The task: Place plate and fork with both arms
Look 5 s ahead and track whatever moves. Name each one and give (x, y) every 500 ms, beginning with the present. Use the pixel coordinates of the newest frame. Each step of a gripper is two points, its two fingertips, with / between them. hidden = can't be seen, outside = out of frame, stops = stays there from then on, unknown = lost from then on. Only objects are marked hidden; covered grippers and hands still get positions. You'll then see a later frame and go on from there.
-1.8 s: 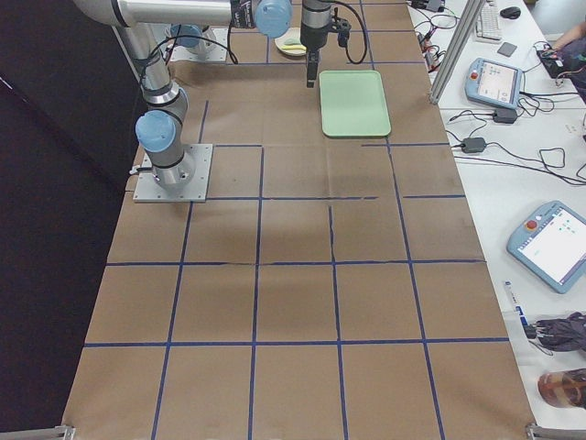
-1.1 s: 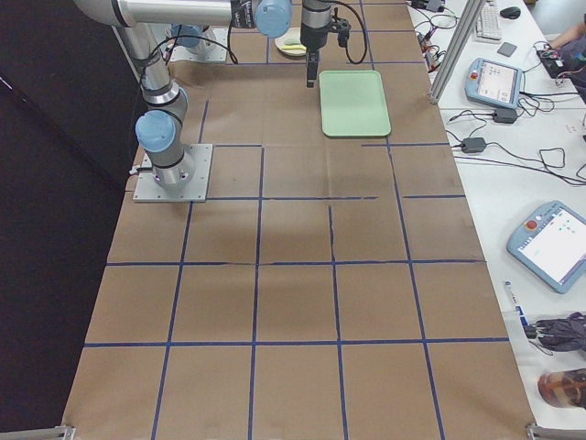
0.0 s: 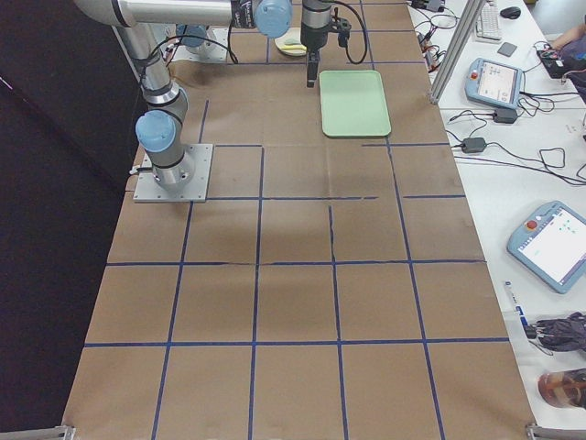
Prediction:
white round plate: (297, 42) (297, 42) (297, 42) (297, 42) (297, 42) (297, 42) (297, 42) (299, 41) (302, 41) (306, 42) (314, 50)
yellow plastic fork: (298, 47) (298, 47) (298, 47) (298, 47) (298, 47) (298, 47) (298, 47) (301, 46) (304, 46) (308, 48) (316, 55)
pale green spoon: (299, 40) (299, 40) (299, 40) (299, 40) (299, 40) (299, 40) (299, 40) (301, 40) (304, 40) (308, 42) (316, 49)
robot's left gripper: outside outside/(296, 9) (294, 11)/(293, 20) (295, 19)/(295, 27) (298, 24)/(298, 30) (299, 27)/(299, 31) (298, 29)/(298, 31) (298, 30)/(298, 30) (300, 28)/(300, 28) (303, 26)/(303, 26) (311, 31)/(311, 31)

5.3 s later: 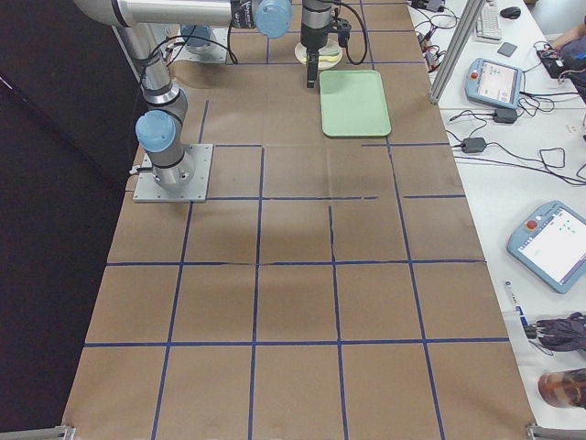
white round plate: (319, 54) (331, 70) (344, 86) (349, 91) (353, 93) (357, 96) stops
yellow plastic fork: (320, 60) (333, 76) (346, 92) (351, 97) (355, 99) (359, 102) stops
pale green spoon: (320, 53) (333, 69) (346, 85) (351, 90) (355, 92) (359, 95) stops
robot's left gripper: (316, 39)/(316, 39) (333, 59)/(333, 59) (342, 72)/(342, 73) (349, 75)/(349, 75) (353, 78)/(353, 79) (354, 78)/(354, 79) (347, 67)/(350, 72) (324, 29)/(326, 39) outside/(294, 7) outside outside
robot's right gripper: (310, 68)/(310, 87) (310, 68)/(310, 87) (310, 68)/(310, 87) (311, 68)/(310, 87) (311, 68)/(310, 87) (311, 68)/(310, 87) (311, 68)/(311, 86) (313, 66)/(313, 85) (329, 62)/(329, 80) (346, 53)/(347, 69) (352, 59)/(354, 75)

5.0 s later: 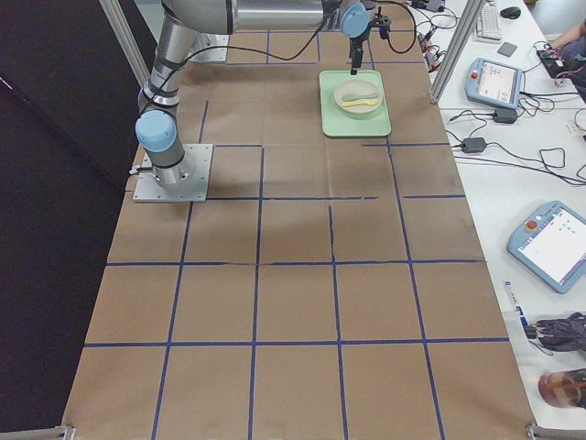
robot's left gripper: outside outside outside outside outside outside outside/(287, 3) stops
robot's right gripper: (353, 60)/(355, 75) (360, 74)/(361, 88) (360, 86)/(361, 95) (359, 92)/(360, 99) (358, 97)/(359, 103) (357, 98)/(358, 105) (357, 101)/(358, 106) (358, 102)/(358, 105) (360, 97)/(360, 100) (359, 93)/(360, 96) (359, 108)/(359, 111)

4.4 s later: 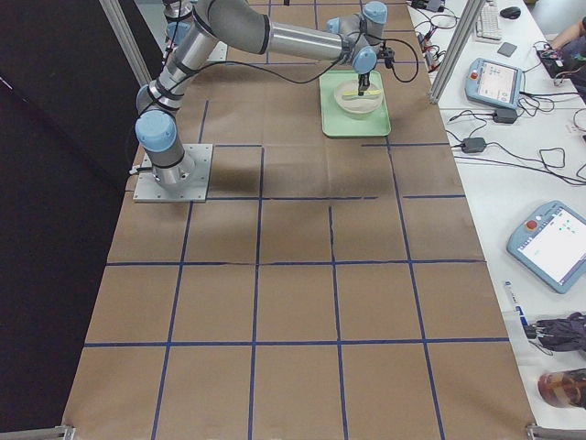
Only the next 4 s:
yellow plastic fork: (363, 93) (361, 106) (359, 120) (358, 124) stops
robot's right gripper: (360, 92)/(360, 95) (359, 103)/(360, 106) (357, 118)/(357, 121) (355, 123)/(355, 126) (357, 117)/(358, 127) (356, 99)/(358, 115) (334, 82)/(336, 99) (305, 71)/(306, 89) (306, 66)/(307, 84)

